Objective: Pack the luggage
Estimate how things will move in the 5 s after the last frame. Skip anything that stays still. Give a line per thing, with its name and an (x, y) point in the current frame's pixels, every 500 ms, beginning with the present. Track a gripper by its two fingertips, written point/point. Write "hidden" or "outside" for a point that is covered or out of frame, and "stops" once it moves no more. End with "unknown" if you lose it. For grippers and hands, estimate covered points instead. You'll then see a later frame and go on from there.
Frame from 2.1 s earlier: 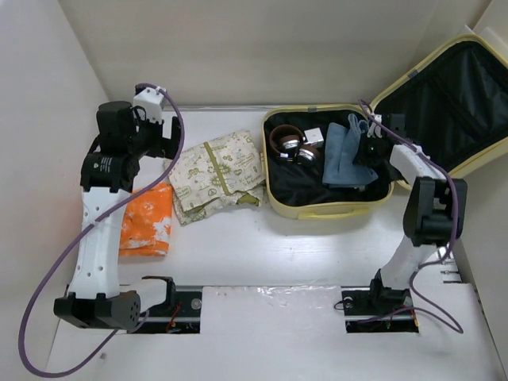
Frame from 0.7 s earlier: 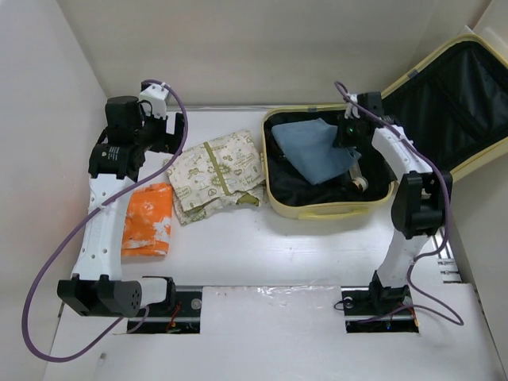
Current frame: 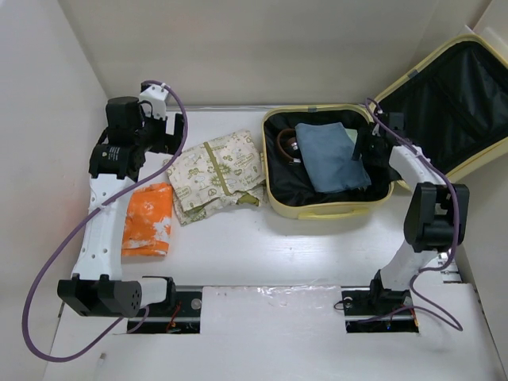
orange and white folded garment: (135, 221) (135, 221) (135, 221) (135, 221) (135, 221) (136, 221) (129, 214) (111, 179) (220, 149) (336, 133) (312, 158)
robot's left gripper: (147, 130)/(181, 138) (166, 163)/(193, 168) (113, 186)/(144, 185) (74, 250)/(105, 239) (87, 249)/(113, 240) (102, 244)/(107, 243) (99, 228)/(104, 227) (91, 169)/(98, 169) (210, 91)/(216, 93) (317, 117)/(322, 120) (283, 164)/(287, 165)
robot's right gripper: (352, 158)/(371, 162) (344, 152)/(344, 152) (336, 161)/(352, 162) (276, 177)/(300, 169) (253, 210)/(277, 198) (259, 202)/(284, 192) (270, 195)/(298, 187) (283, 187)/(311, 181) (334, 175)/(363, 178) (380, 190)/(410, 199) (347, 191)/(374, 194)

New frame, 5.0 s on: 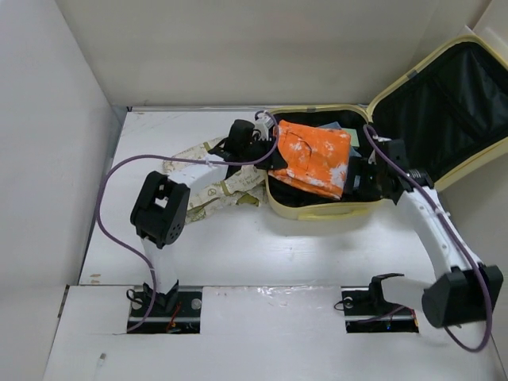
cream garment with green print: (215, 176) (215, 176) (215, 176) (215, 176) (215, 176) (215, 176) (217, 175) (213, 174) (186, 178) (193, 167) (218, 151)
robot's left gripper: (283, 165)/(287, 165) (283, 170)/(287, 170) (278, 165)/(297, 167) (255, 148)/(279, 157) (148, 163)/(175, 161) (165, 193)/(189, 188) (179, 180)/(197, 176) (187, 181)/(188, 181) (160, 169)/(162, 169) (180, 146)/(182, 147) (216, 130)/(218, 131)
robot's right gripper: (346, 188)/(372, 192) (328, 171)/(347, 174) (333, 168)/(334, 168) (341, 160)/(345, 159) (338, 157)/(363, 152) (332, 175)/(358, 169) (333, 176)/(360, 170) (333, 177)/(360, 171) (316, 181)/(342, 172) (319, 181)/(346, 173) (321, 180)/(349, 173)

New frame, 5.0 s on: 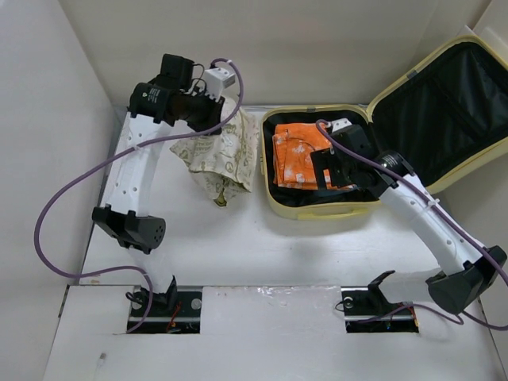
cream garment with green print: (219, 150) (280, 173) (325, 163) (335, 148) (318, 155) (318, 156) (320, 158) stops
robot's left gripper: (219, 129)/(221, 131) (284, 156)/(285, 159) (350, 114)/(352, 117) (296, 125)/(297, 125) (280, 147)/(281, 148) (287, 157)/(289, 157) (278, 158)/(297, 164) (260, 127)/(284, 140) (277, 154)/(279, 156) (261, 128)/(284, 138) (238, 133)/(263, 142)
robot's right gripper: (321, 180)/(349, 173) (327, 195)/(355, 189) (349, 173)/(377, 180) (381, 162)/(411, 169) (344, 163)/(367, 168) (360, 170)/(360, 170) (363, 173)/(385, 178) (373, 149)/(387, 150) (367, 178)/(367, 178) (454, 131)/(491, 146) (484, 141)/outside

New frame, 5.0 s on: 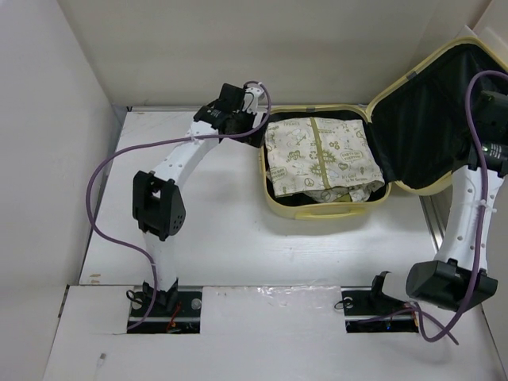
cream garment with green print: (323, 159) (323, 159) (323, 159) (322, 159) (322, 159) (318, 158) (308, 156) hidden hidden hidden hidden
pale yellow suitcase: (385, 137) (385, 137) (384, 136) (384, 136) (383, 135) (373, 132) (328, 132) (313, 148) stops
robot's left gripper: (238, 133)/(263, 142) (239, 135)/(263, 143) (239, 138)/(263, 146) (238, 140)/(262, 148) (234, 139)/(258, 147) (216, 135)/(241, 140) (172, 127)/(198, 127) (173, 134)/(199, 136) (191, 111)/(216, 117) (208, 136)/(230, 145) (219, 161)/(239, 174)
robot's right gripper: (484, 141)/outside (496, 147)/outside (491, 143)/outside (487, 133)/outside (478, 146)/(488, 151) (465, 132)/(468, 133) (305, 166)/(335, 158) (315, 158)/(348, 156) (393, 159)/(420, 169) (385, 174)/(408, 184) (350, 135)/(367, 137)

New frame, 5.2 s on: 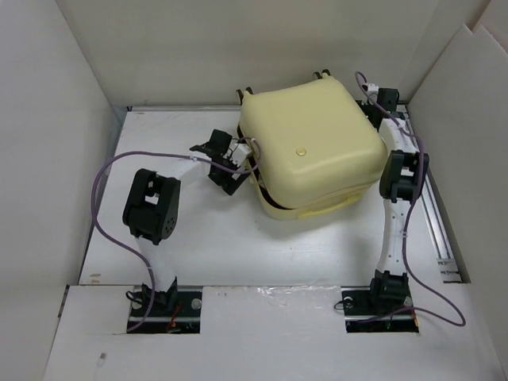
pale yellow suitcase: (312, 146) (305, 162) (296, 183) (296, 184) (296, 184) (296, 183) (294, 182) (291, 180) (289, 178) (289, 174) (304, 155)
robot's left gripper: (218, 176)/(236, 192) (222, 197)/(233, 223) (217, 190)/(224, 222) (200, 141)/(206, 172) (207, 154)/(206, 185) (206, 168)/(207, 172) (199, 160)/(200, 163) (197, 155)/(197, 156) (195, 154)/(195, 155) (185, 147)/(190, 170) (191, 144)/(200, 168)
robot's right gripper: (337, 125)/(353, 124) (334, 126)/(350, 122) (324, 110)/(343, 104) (366, 122)/(389, 120) (392, 162)/(418, 170) (388, 193)/(409, 207) (351, 220)/(366, 229) (338, 227)/(355, 236) (329, 226)/(341, 235) (346, 210)/(349, 212) (356, 146)/(359, 146)

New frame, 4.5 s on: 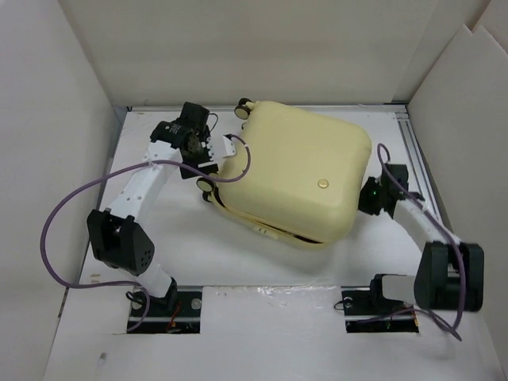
pale yellow suitcase: (289, 173) (304, 155) (297, 156) (292, 158) (291, 161) (287, 158) (287, 152) (287, 148) (282, 150) (265, 154) (248, 159)
robot's left gripper: (185, 148)/(190, 171) (192, 141)/(202, 167) (194, 121)/(212, 142) (202, 128)/(210, 139) (197, 145)/(205, 156) (201, 173)/(208, 187) (253, 213)/(250, 235) (299, 191)/(288, 219) (318, 194)/(305, 219) (312, 198)/(306, 215) (313, 204)/(313, 219)
robot's right gripper: (351, 204)/(354, 206) (354, 143)/(356, 143) (343, 144)/(345, 143) (359, 145)/(374, 145) (380, 186)/(395, 194) (356, 148)/(369, 153) (337, 107)/(351, 109) (374, 122)/(388, 126) (366, 124)/(379, 128) (326, 113)/(326, 113) (282, 103)/(284, 102)

